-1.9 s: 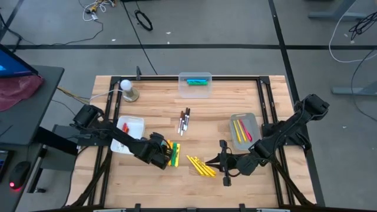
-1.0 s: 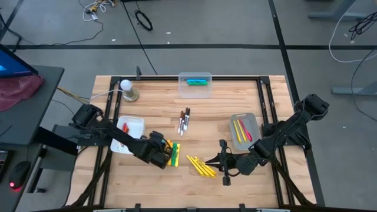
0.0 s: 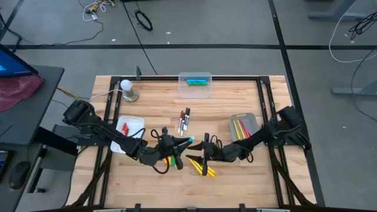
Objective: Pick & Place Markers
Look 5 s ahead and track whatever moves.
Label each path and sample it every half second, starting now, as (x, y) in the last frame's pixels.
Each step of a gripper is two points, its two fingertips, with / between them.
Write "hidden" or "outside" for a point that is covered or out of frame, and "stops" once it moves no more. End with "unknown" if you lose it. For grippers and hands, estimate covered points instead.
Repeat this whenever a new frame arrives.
teal highlighter: (184, 143) (185, 143) (185, 143) (194, 119) (204, 94) (203, 93) stops
robot's left gripper: (190, 138)/(192, 140) (190, 138)/(192, 140) (190, 137)/(192, 140) (181, 135)/(185, 142) (163, 124)/(167, 128) (164, 118)/(168, 121) (164, 118)/(168, 121) (164, 119)/(168, 122) (167, 123)/(171, 126) (170, 128)/(173, 132) (171, 141)/(174, 145)
robot's right gripper: (186, 156)/(187, 148) (184, 146)/(185, 140) (183, 145)/(184, 143) (190, 138)/(191, 136) (200, 98)/(201, 96) (195, 83)/(196, 82) (200, 87)/(201, 84) (200, 83)/(201, 79) (198, 118)/(198, 117) (205, 162)/(205, 162) (201, 163)/(201, 161)

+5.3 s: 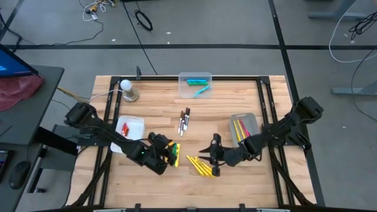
thin yellow marker: (206, 165) (206, 165) (206, 165) (206, 165) (206, 165) (207, 163) (209, 161) (211, 159) (214, 146) (223, 139) (233, 134)
robot's left gripper: (173, 141)/(176, 144) (179, 137)/(182, 140) (183, 134)/(188, 139) (186, 133)/(191, 139) (187, 135)/(192, 142) stops
robot's right gripper: (199, 157)/(199, 152) (197, 154)/(198, 146) (199, 156)/(200, 149) (205, 171)/(205, 161) (206, 171)/(206, 162) (206, 170)/(206, 162) (208, 165)/(209, 159) (211, 160)/(212, 157) (211, 151)/(211, 150) (248, 129)/(248, 129) (245, 130)/(245, 130)

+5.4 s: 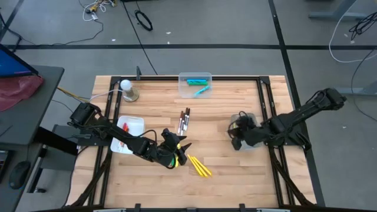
orange highlighter: hidden hidden (168, 152) (168, 152) (168, 152) (167, 152) (167, 151) (170, 150) (182, 151) (189, 153) (177, 166)
orange highlighter: (170, 154) hidden (170, 154) (170, 154) (170, 154) (172, 154) (176, 155) stops
green highlighter: (174, 154) (174, 154) (174, 154) (174, 154) (174, 154) (178, 155) (184, 157) stops
yellow highlighter: (177, 155) (177, 155) (177, 155) (177, 155) (177, 155) (181, 156) (186, 158) stops
robot's left gripper: (187, 137)/(192, 143) (186, 144)/(190, 151) (164, 146)/(169, 152) (161, 145)/(169, 149) (163, 143)/(169, 146) (164, 144)/(170, 147) (164, 145)/(169, 147) (168, 142)/(170, 143) (188, 142)/(189, 144) (196, 146)/(196, 148) (196, 148)/(196, 148)
robot's right gripper: (228, 132)/(228, 132) (213, 151)/(213, 151) (209, 157)/(209, 157) (208, 157)/(208, 156) (208, 157)/(208, 156) (208, 157)/(208, 156) (208, 157)/(208, 156) (206, 156)/(206, 155) (200, 153)/(200, 151) (188, 161)/(188, 150) (186, 153)/(187, 152)

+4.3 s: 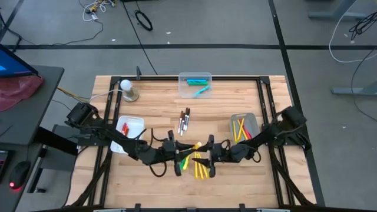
orange highlighter: (190, 151) (185, 159) (166, 177) (166, 177) (166, 177) (169, 177) (179, 172) (191, 160) (196, 152) (201, 144) (205, 118)
robot's left gripper: (195, 146)/(196, 148) (196, 147)/(196, 148) (193, 152)/(194, 153) (171, 178)/(171, 182) (158, 176)/(159, 184) (159, 178)/(159, 181) (174, 173)/(175, 176) (181, 163)/(182, 167) (182, 163)/(182, 167) (181, 161)/(183, 168) (178, 154)/(180, 161)
robot's right gripper: (192, 158)/(192, 150) (186, 157)/(187, 151) (188, 152)/(188, 150) (192, 155)/(192, 155) (192, 154)/(192, 154) (193, 155)/(193, 155) (191, 170)/(190, 162) (193, 167)/(192, 157) (194, 164)/(194, 160) (197, 162)/(197, 160) (214, 121)/(215, 119)

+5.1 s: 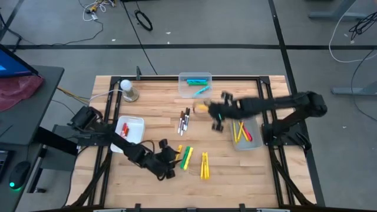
orange highlighter: (206, 108) (201, 86) (199, 85) stops
robot's left gripper: (181, 153)/(182, 160) (187, 150)/(189, 156) (187, 149)/(189, 155) (187, 149)/(189, 155) (180, 151)/(182, 157) (175, 144)/(178, 150) (175, 121)/(181, 125) (175, 119)/(181, 122) (175, 121)/(180, 123) (173, 122)/(175, 123) (173, 126)/(174, 127)
robot's right gripper: (213, 111)/(214, 109) (205, 88)/(206, 86) (204, 89)/(205, 86) (202, 86)/(203, 83) (197, 114)/(197, 113) (212, 167)/(211, 166) (207, 163)/(207, 160) stops

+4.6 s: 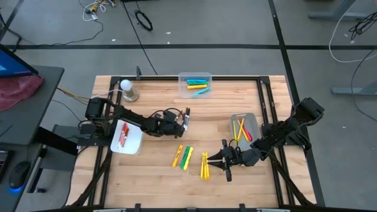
brown-capped marker: (177, 121) hidden hidden hidden hidden hidden hidden (123, 135) stops
robot's left gripper: (173, 122)/(174, 123) (172, 129)/(173, 130) (138, 137)/(139, 137) (130, 141)/(131, 141) (129, 138)/(131, 139) (126, 136)/(132, 137) (144, 132)/(150, 135) (169, 134)/(174, 140) (176, 138)/(180, 143) stops
robot's right gripper: (207, 163)/(207, 160) (207, 163)/(207, 160) (207, 163)/(207, 160) (207, 163)/(207, 160) (207, 162)/(207, 159) (207, 162)/(207, 159) (206, 161)/(206, 158) (205, 159)/(205, 156) (199, 160)/(199, 156) (202, 163)/(204, 155) (207, 163)/(210, 158)

